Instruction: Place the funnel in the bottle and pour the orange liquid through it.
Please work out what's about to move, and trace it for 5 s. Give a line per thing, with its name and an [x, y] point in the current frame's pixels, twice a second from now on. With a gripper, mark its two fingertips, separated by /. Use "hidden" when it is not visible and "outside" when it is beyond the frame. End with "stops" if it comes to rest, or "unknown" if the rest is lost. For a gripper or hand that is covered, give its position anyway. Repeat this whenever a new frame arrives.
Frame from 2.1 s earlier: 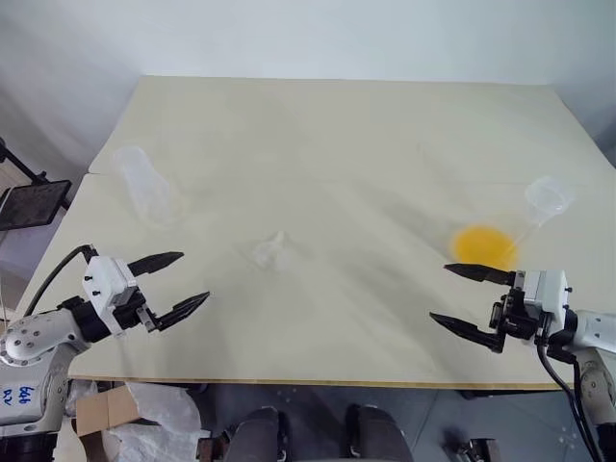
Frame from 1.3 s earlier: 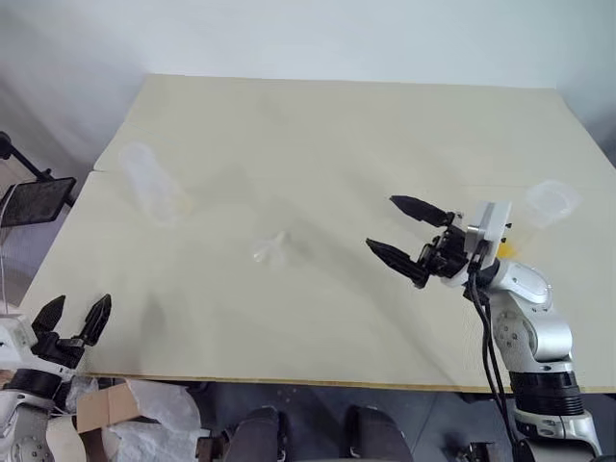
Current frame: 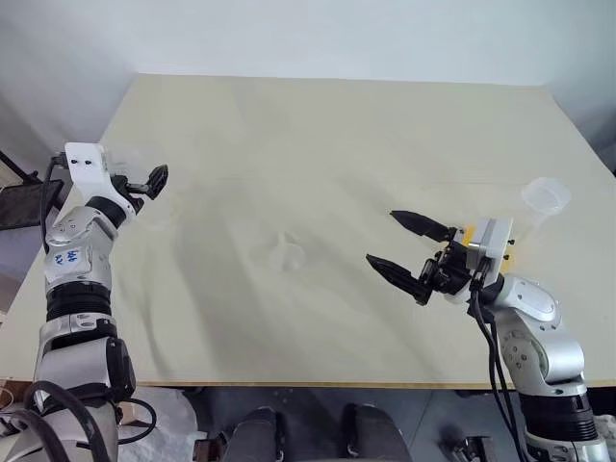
frosted plastic conical flask: [143, 190] [164, 181] [326, 205] [341, 225] [349, 228] stops
small clear funnel: [287, 254] [279, 253] [269, 250] [273, 251] [276, 251] [277, 252] [278, 253] [277, 253] [271, 253] [275, 241] [290, 196]
left gripper: [115, 170]/[166, 165] [141, 157]/[190, 153] [323, 176]/[360, 207] [341, 189]/[369, 223] [355, 182]/[368, 222] [293, 204]/[308, 244] [211, 245]/[235, 279] [195, 252]/[222, 281] [252, 237]/[266, 251] [263, 230]/[265, 234] [273, 181]/[274, 185]
right gripper: [366, 255]/[390, 213] [370, 265]/[396, 223] [415, 294]/[447, 254] [415, 307]/[448, 267] [411, 307]/[444, 266] [403, 307]/[429, 261] [381, 310]/[397, 259] [374, 314]/[386, 263] [381, 314]/[398, 268] [389, 304]/[414, 260] [433, 269]/[476, 234]

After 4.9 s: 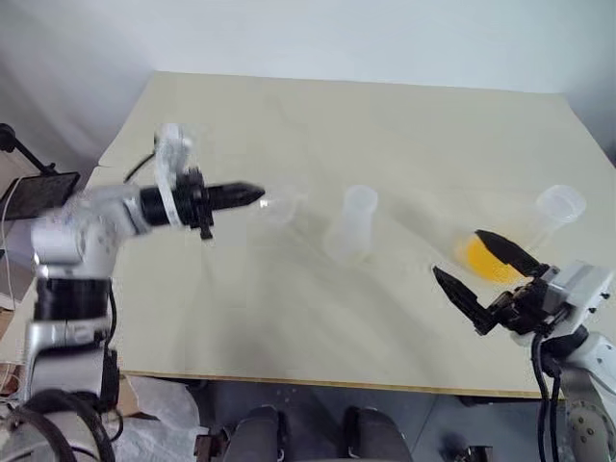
small clear funnel: [280, 205] [325, 174] [347, 187] [344, 177] [353, 191] [362, 189] [363, 188] [356, 187] stops
large clear plastic bottle: [519, 236] [506, 229] [512, 231] [512, 231] [512, 231] [512, 231] [512, 233] [504, 229] [504, 229] [506, 229] [497, 226]
left gripper: [264, 190]/[265, 193] [308, 162]/[309, 164] [334, 175]/[335, 178] [331, 162]/[332, 164] [337, 171]/[342, 179] [320, 174]/[331, 193] [269, 202]/[283, 232] [248, 216]/[266, 250] [255, 218]/[271, 253] [260, 223]/[277, 260] [260, 222]/[278, 259]
right gripper: [433, 267]/[475, 231] [431, 275]/[477, 243] [427, 274]/[473, 242] [424, 273]/[471, 241] [420, 267]/[468, 235] [448, 264]/[501, 237] [521, 273]/[583, 263] [547, 263]/[612, 258] [522, 214]/[571, 211] [502, 198]/[558, 201] [496, 193]/[546, 199]

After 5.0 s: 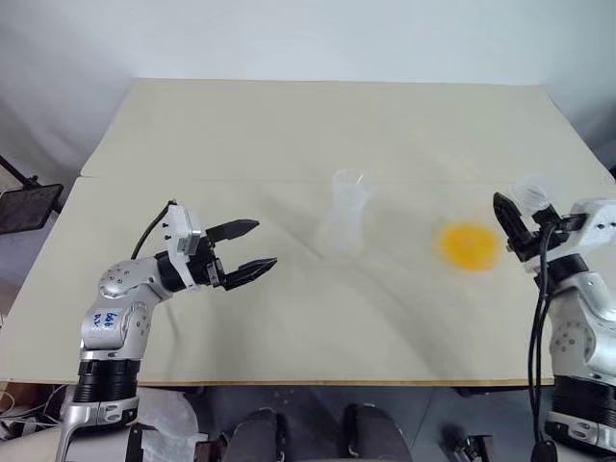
large clear plastic bottle: [497, 226] [418, 166] [433, 142] [436, 138] [436, 126] [442, 115] [442, 113] [445, 110] [444, 112] [441, 111] [436, 115]
left gripper: [260, 222]/[278, 259] [271, 215]/[290, 252] [283, 212]/[304, 247] [287, 213]/[308, 249] [288, 212]/[310, 247] [287, 212]/[310, 247] [286, 215]/[308, 248] [287, 215]/[311, 248] [289, 214]/[312, 248] stops
right gripper: [496, 193]/[546, 199] [392, 145]/[443, 122] [385, 152]/[413, 109] [379, 166]/[397, 123] [377, 167]/[386, 127] [383, 163]/[388, 119] [383, 162]/[387, 118] [385, 160]/[390, 116] [384, 163]/[389, 120] [382, 165]/[384, 123] [379, 169]/[378, 128]

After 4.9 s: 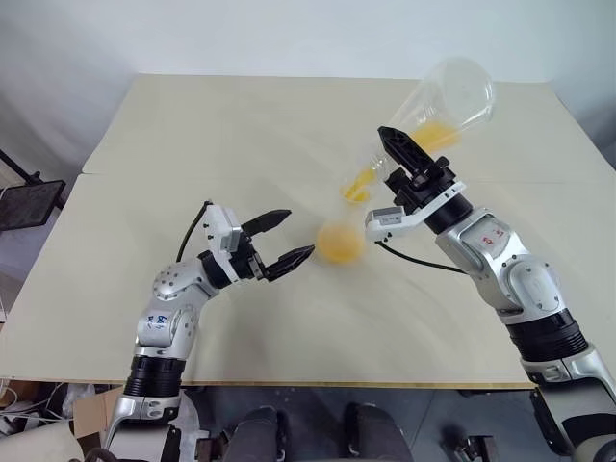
large clear plastic bottle: [436, 115] [438, 115] [438, 115] [439, 113] [440, 113] [440, 112] [446, 116] [455, 122] [501, 153] [543, 205] [552, 229]
right gripper: [378, 169]/[378, 128] [380, 169]/[379, 128] [380, 169]/[380, 127] [381, 168]/[381, 126] [381, 167]/[381, 126] [381, 167]/[381, 126] [388, 159]/[397, 117] [398, 146]/[423, 103] [472, 136]/[519, 117] [548, 168]/[600, 171] [573, 190]/[614, 197]

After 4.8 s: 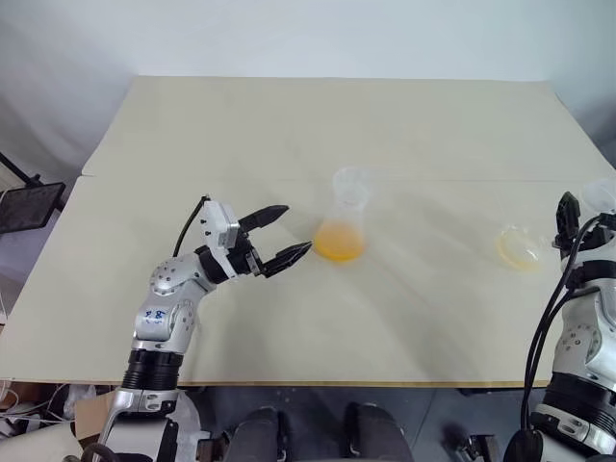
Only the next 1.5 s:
left gripper: [289, 207]/[313, 243] [287, 206]/[310, 243] [279, 206]/[301, 242] [244, 220]/[265, 255]
right gripper: [568, 192]/[614, 198] [581, 188]/[614, 195] [596, 169]/[614, 173] [506, 234]/[526, 207]

